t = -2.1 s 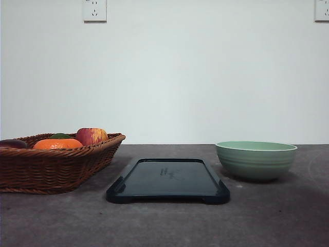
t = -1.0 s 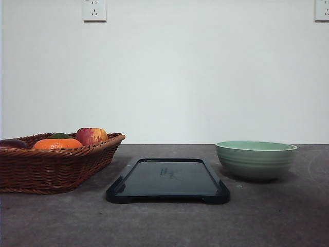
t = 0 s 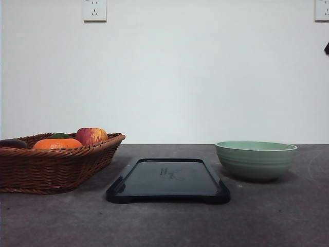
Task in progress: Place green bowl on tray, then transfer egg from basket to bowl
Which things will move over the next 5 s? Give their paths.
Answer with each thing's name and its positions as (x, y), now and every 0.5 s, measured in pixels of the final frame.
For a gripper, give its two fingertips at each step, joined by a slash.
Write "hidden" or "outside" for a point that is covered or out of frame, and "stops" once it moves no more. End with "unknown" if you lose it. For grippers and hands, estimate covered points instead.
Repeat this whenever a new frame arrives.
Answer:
green bowl: (256, 161) (256, 161) (256, 161) (256, 161) (256, 159) (256, 148) (241, 119) (196, 86) (182, 116) (170, 151) (167, 155)
robot's right gripper: (323, 54)/(324, 54) (310, 56)/outside (300, 67)/(323, 78) (278, 111)/(296, 118) (278, 150)/(297, 156) (288, 154)/(288, 154) (267, 124)/(268, 124) (220, 89)/(220, 89) (200, 126)/(200, 126) (196, 156)/(197, 156) (194, 147)/(206, 150)

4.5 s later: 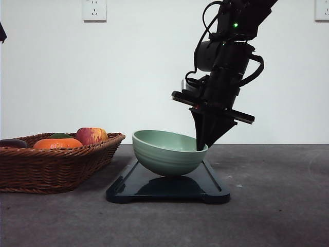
green bowl: (170, 153) (166, 155) (163, 156) stops
robot's left gripper: outside outside outside outside outside/(16, 76) (31, 108)/(57, 102) (39, 139)/(64, 136) (57, 154)/(80, 152) (52, 162)/(75, 162) (58, 163)/(66, 163) (58, 155)/(67, 155)
robot's right gripper: (196, 156)/(197, 156) (194, 147)/(206, 150) (195, 102)/(207, 104) (244, 114)/(258, 116) (266, 101)/(281, 103) stops

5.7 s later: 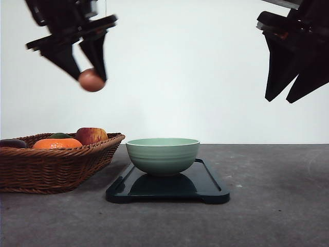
brown egg: (92, 80) (119, 99) (146, 117) (161, 139) (165, 150) hidden hidden hidden hidden hidden hidden
robot's left gripper: (72, 100)/(80, 98) (123, 74)/(132, 71) (144, 103)/(153, 100) (161, 136)/(170, 134) (165, 157)/(174, 157) (166, 160)/(175, 160) (162, 162)/(179, 161) (160, 139)/(176, 137) (145, 53)/(161, 45) (79, 80)/(97, 73) (48, 90)/(67, 83)
robot's right gripper: (266, 101)/(281, 103) (266, 101)/(281, 103) (266, 101)/(281, 103) (267, 103)/(282, 105) (268, 104)/(284, 106) (271, 106)/(286, 108) (274, 109)/(290, 111) (276, 110)/(291, 112) (275, 109)/(291, 111) (273, 108)/(288, 109) (249, 96)/(263, 98)

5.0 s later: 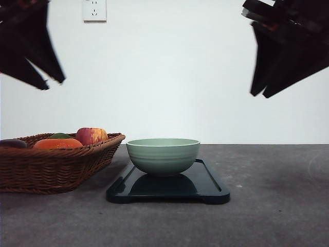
robot's left gripper: (57, 87)/(58, 86) (57, 87)/(58, 86) (26, 68)/(27, 68) outside outside stops
robot's right gripper: (253, 97)/(254, 97) (250, 95)/(251, 95) (250, 95)/(251, 95) (250, 95)/(251, 95) (250, 94)/(251, 94) (258, 93)/(258, 93) outside outside outside stops

